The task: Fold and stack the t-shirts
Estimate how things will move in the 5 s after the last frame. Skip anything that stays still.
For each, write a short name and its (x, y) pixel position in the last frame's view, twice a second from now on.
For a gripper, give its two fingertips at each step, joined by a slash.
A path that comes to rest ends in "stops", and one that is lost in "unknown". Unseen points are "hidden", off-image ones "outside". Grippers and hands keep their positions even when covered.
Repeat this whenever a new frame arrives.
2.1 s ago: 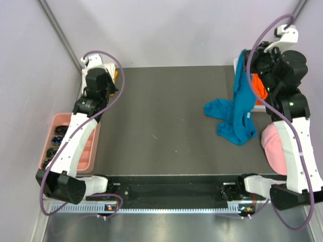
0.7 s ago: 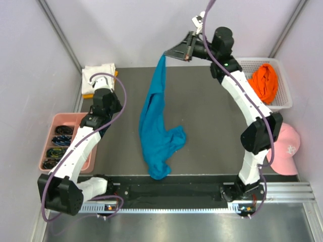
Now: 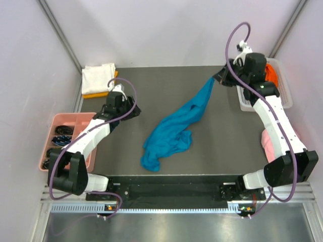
teal t-shirt: (175, 131) (175, 132) (175, 133) (175, 133) (175, 133) (172, 130) (167, 116) (164, 106) (164, 105) (168, 114) (167, 124)
robot's left gripper: (132, 114)/(140, 111) (141, 132)/(148, 130) (140, 145)/(145, 143) (143, 148)/(146, 147) (146, 146)/(146, 146) (143, 128)/(143, 128) (133, 99)/(133, 99) (111, 75)/(111, 75) (101, 72)/(101, 72) (110, 92)/(110, 92) (127, 111)/(127, 111)
robot's right gripper: (213, 76)/(213, 76) (217, 96)/(217, 96) (217, 98)/(217, 98) (217, 100)/(217, 100) (217, 100)/(217, 100) (212, 99)/(212, 99) (204, 88)/(204, 88) (223, 72)/(223, 72) (239, 73)/(239, 73) (241, 88)/(241, 88) (228, 108)/(228, 108)

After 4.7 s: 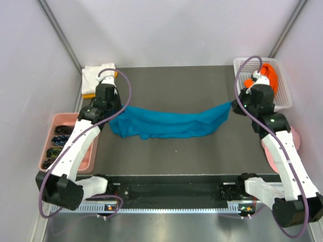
robot's left gripper: (120, 107)/(120, 107) (132, 113)/(132, 113) (124, 110)/(136, 107) (123, 119)/(135, 116) (124, 121)/(134, 118) (123, 122)/(132, 118) (127, 120)/(128, 120) (121, 120)/(129, 117) (123, 121)/(129, 118) (126, 120)/(126, 120) (117, 103)/(117, 103)
robot's right gripper: (233, 103)/(233, 103) (226, 108)/(226, 108) (224, 106)/(224, 106) stops

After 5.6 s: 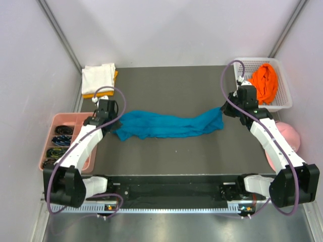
robot's left gripper: (118, 126)/(118, 126) (116, 128)/(122, 125) (119, 126)/(125, 123) (120, 146)/(126, 142) (119, 133)/(125, 129) (116, 132)/(122, 128) (118, 145)/(124, 141) (117, 133)/(122, 129) (119, 137)/(124, 133) (119, 139)/(124, 135) (118, 140)/(123, 136)

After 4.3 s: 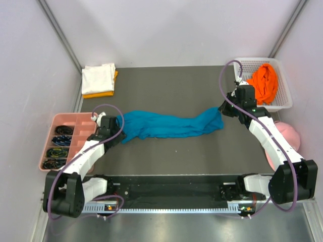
robot's left gripper: (119, 139)/(125, 135) (118, 140)/(123, 136) (119, 139)/(122, 136) (119, 135)/(119, 135) (114, 121)/(114, 121) (113, 114)/(113, 114) (120, 127)/(120, 126) (112, 119)/(116, 116) (114, 132)/(119, 128) stops

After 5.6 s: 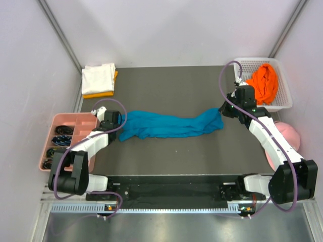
robot's left gripper: (116, 132)/(119, 130) (116, 129)/(116, 129) (113, 118)/(113, 118) (116, 126)/(117, 125) (112, 125)/(118, 121) (113, 130)/(119, 127) (115, 130)/(118, 128) (116, 127)/(116, 127) (111, 118)/(111, 118) (112, 134)/(117, 131) (112, 132)/(118, 128)

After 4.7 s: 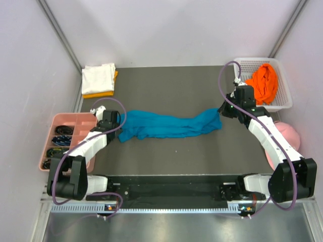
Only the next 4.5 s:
robot's left gripper: (112, 134)/(118, 130) (112, 128)/(118, 124) (111, 127)/(118, 122) (111, 126)/(117, 123) (113, 130)/(117, 127) (115, 129)/(115, 129) (113, 120)/(113, 120) (107, 125)/(118, 117) (112, 133)/(122, 125) (113, 131)/(121, 123)

